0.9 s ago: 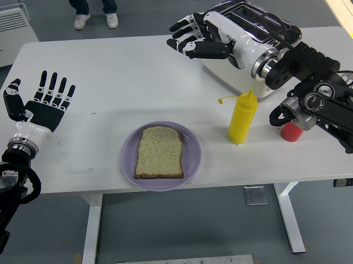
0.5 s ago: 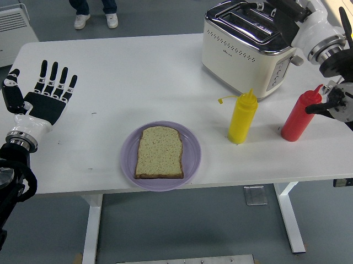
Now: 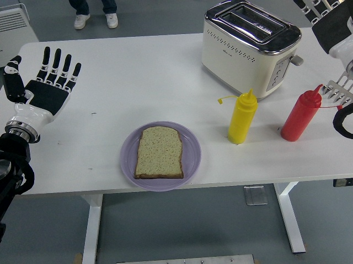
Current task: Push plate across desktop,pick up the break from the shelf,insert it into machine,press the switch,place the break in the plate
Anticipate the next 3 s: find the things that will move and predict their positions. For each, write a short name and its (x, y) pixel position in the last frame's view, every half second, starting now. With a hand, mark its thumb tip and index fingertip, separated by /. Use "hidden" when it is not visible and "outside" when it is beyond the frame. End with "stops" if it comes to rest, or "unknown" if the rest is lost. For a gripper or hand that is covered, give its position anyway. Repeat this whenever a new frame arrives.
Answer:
left robot hand: (19, 57)/(47, 47) (26, 53)/(55, 43) (31, 53)/(60, 43) (36, 54)/(66, 46) (37, 56)/(67, 47) (36, 56)/(66, 47) (35, 53)/(65, 45)
right robot hand: (339, 0)/(309, 0) (319, 0)/(298, 0) (324, 2)/(296, 10) (325, 6)/(294, 15) (327, 8)/(297, 18) (333, 12)/(302, 22) (339, 13)/(308, 22)

